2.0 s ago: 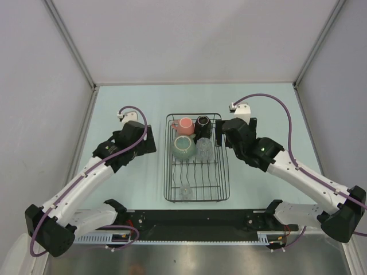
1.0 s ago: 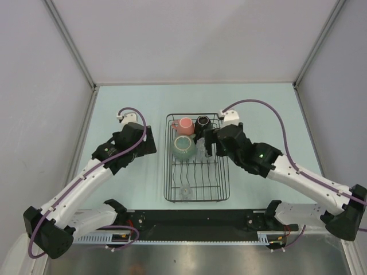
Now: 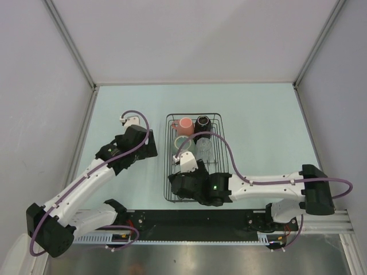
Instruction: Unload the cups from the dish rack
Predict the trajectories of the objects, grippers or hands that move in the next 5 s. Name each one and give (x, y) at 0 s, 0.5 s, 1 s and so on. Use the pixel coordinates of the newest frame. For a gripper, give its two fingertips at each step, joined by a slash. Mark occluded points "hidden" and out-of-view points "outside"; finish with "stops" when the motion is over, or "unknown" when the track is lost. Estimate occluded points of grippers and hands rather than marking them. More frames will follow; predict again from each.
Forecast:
small clear glass: hidden hidden hidden hidden hidden hidden hidden hidden hidden (169, 132) (189, 139)
robot's left gripper: (133, 152)/(153, 149) (138, 151)/(158, 148) (170, 169)/(191, 175) (173, 181)/(193, 187) (181, 185)/(200, 191) (182, 189)/(198, 193) (184, 189)/(195, 193) (184, 189)/(194, 192) (191, 170)/(202, 173) (158, 136)/(166, 135) (189, 139)/(194, 141)
robot's right gripper: (179, 186)/(197, 176) (193, 157)/(215, 153) (212, 138)/(233, 138) (232, 129)/(255, 132) (230, 133)/(253, 135) (230, 135)/(252, 137) (229, 136)/(251, 138) (230, 137)/(252, 139) (230, 129)/(254, 131) (225, 117)/(246, 120) (211, 120)/(225, 121)

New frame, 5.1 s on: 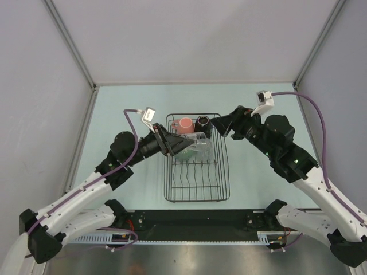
small clear glass: (194, 141) (194, 139) (195, 139) (197, 138) (204, 138) (253, 99) (273, 117) (268, 128) (267, 127) stops
robot's left gripper: (189, 138)/(193, 140) (192, 135)/(193, 136) (195, 136)/(195, 137) (194, 134)/(194, 136) (194, 137)/(197, 138) (169, 137)/(182, 132) (147, 147)/(164, 141) (146, 151)/(164, 146) (147, 152)/(165, 148) stops
robot's right gripper: (212, 119)/(224, 120) (204, 132)/(210, 132) (199, 132)/(202, 132) (197, 130)/(197, 130) (206, 134)/(206, 134) (254, 93)/(254, 93) (271, 112)/(272, 112) (267, 123)/(267, 123) (266, 122)/(267, 122) (261, 125)/(266, 127) (260, 106)/(270, 111)

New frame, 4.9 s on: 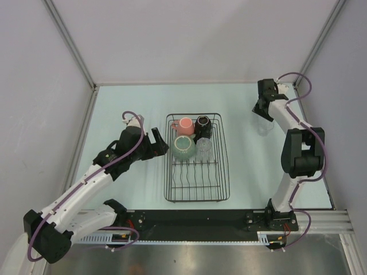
large clear glass: (204, 148) (204, 148) (204, 148) (204, 148) (204, 148) (204, 148) (204, 148) (205, 137) (199, 129) (192, 145) (195, 145)
robot's left gripper: (149, 151)/(167, 146) (150, 150)/(168, 146) (172, 142)/(191, 143) (192, 139)/(212, 142) (198, 142)/(217, 145) (199, 147)/(216, 150) (201, 147)/(215, 150) (201, 130)/(216, 134) (173, 123)/(183, 123) (186, 140)/(189, 142) (190, 142)/(192, 143)
robot's right gripper: (260, 113)/(269, 118) (239, 93)/(250, 97) (221, 116)/(236, 118) (230, 121)/(247, 123) (231, 123)/(248, 124) (231, 123)/(247, 125) (231, 125)/(248, 126) (236, 120)/(253, 122) (232, 114)/(249, 117) (213, 118)/(222, 121) (215, 123)/(218, 125)

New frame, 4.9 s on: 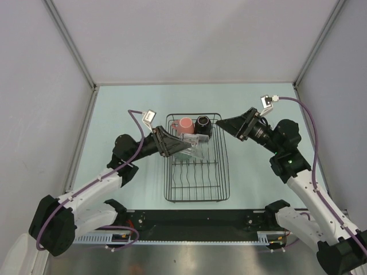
large clear glass: (194, 146) (196, 144) (197, 143) (196, 141) (195, 140) (201, 143) (242, 140) (272, 145) (273, 147) (270, 144) (269, 142)
robot's left gripper: (190, 142)/(191, 143) (190, 141)/(193, 142) (191, 140)/(194, 140) (190, 140)/(193, 141) (190, 141)/(193, 141) (189, 142)/(195, 141) (175, 140)/(188, 136) (160, 147)/(175, 141) (159, 149)/(175, 143) stops
robot's right gripper: (217, 121)/(220, 124) (212, 129)/(215, 130) (208, 138)/(212, 141) (200, 135)/(201, 136) (198, 134)/(198, 134) (204, 138)/(204, 138) (235, 118)/(237, 118) (272, 136)/(273, 136) (271, 138)/(272, 139) (267, 137)/(268, 137) (264, 133)/(265, 134)

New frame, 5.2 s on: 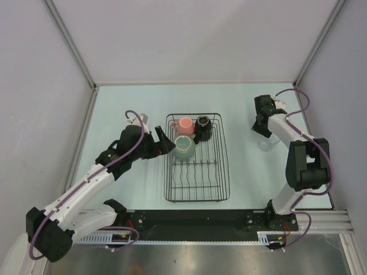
black mug: (203, 127) (203, 127) (203, 127) (203, 127) (203, 127) (203, 127) (203, 128) (204, 129) (205, 129) (209, 123) (211, 116)
robot's left gripper: (158, 150)/(174, 145) (156, 148)/(173, 145) (159, 133)/(178, 131) (165, 126)/(184, 125) (163, 126)/(182, 125) (156, 134)/(176, 133) (154, 140)/(173, 138) (152, 142)/(171, 140) (152, 142)/(172, 140) (154, 141)/(174, 139) (160, 141)/(177, 138)
robot's right gripper: (259, 131)/(265, 135) (248, 107)/(266, 117) (220, 111)/(241, 117) (207, 125)/(228, 127) (201, 121)/(221, 121) (197, 120)/(216, 120) (194, 124)/(213, 123) (196, 126)/(212, 125) (197, 127)/(213, 125) (200, 114)/(217, 114) (211, 109)/(226, 113)

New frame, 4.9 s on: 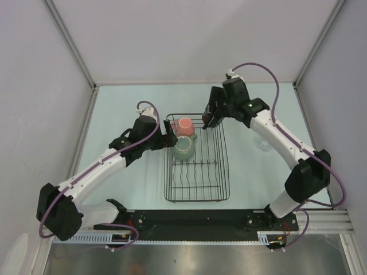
black mug: (213, 116) (208, 117) (203, 119) (195, 128) (184, 136) (182, 132) (182, 132) (183, 132) (180, 131) (154, 106) (143, 109)
robot's left gripper: (158, 142)/(176, 139) (170, 136)/(182, 133) (173, 132)/(177, 129) (177, 127)/(179, 124) (178, 128)/(180, 126) (181, 127)/(181, 126) (181, 126)/(181, 125) (183, 127)/(183, 127) (181, 130)/(181, 130) (162, 102)/(163, 101) (149, 104)/(150, 103)
robot's right gripper: (207, 109)/(224, 111) (205, 110)/(215, 115) (207, 110)/(209, 117) (196, 117)/(197, 124) (181, 125)/(184, 130) (180, 123)/(182, 128) (181, 122)/(182, 128) (181, 121)/(183, 128) (205, 106)/(211, 115) (212, 106)/(227, 112) (216, 112)/(233, 117)

